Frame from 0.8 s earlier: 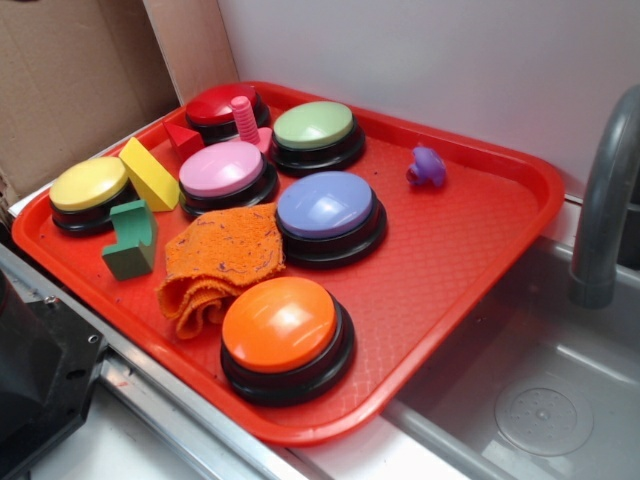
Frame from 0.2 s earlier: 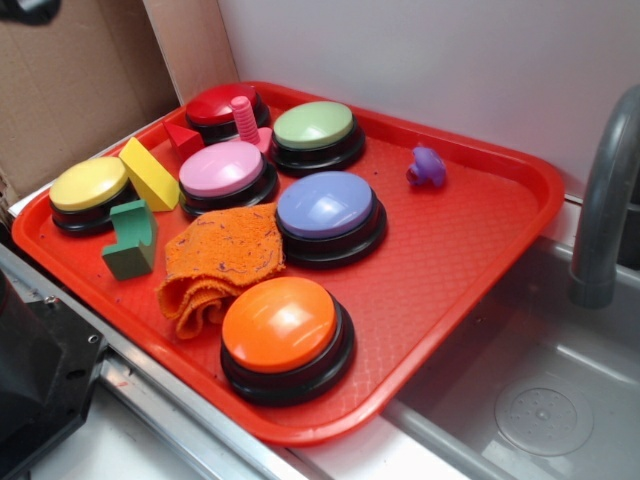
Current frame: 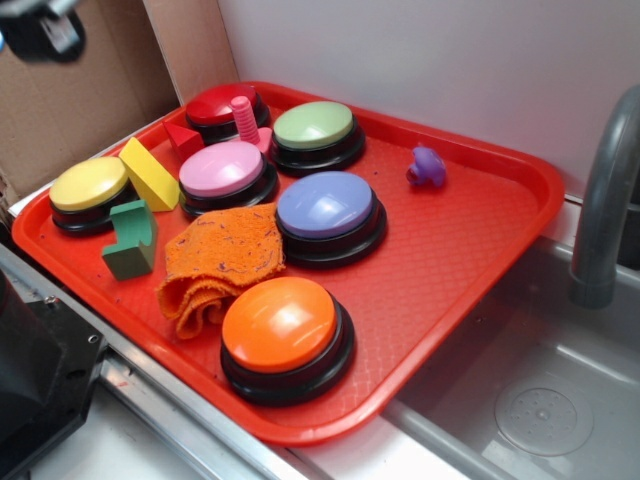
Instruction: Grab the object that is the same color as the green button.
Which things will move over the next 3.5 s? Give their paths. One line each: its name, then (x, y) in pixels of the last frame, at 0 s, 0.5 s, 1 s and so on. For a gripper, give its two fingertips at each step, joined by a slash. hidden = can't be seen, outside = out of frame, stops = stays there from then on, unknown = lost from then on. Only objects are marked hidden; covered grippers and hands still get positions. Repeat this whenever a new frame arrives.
green wooden block: (131, 240) (131, 240) (131, 240) (128, 245) (126, 248) (120, 248) (105, 234) (75, 132)
robot's right gripper: (2, 57)/(68, 60) (28, 153)/(109, 147) (51, 212)/(127, 200) (83, 249)/(150, 231) (104, 261)/(170, 248) (117, 262)/(167, 252) (113, 258)/(158, 249) (86, 153)/(135, 146)

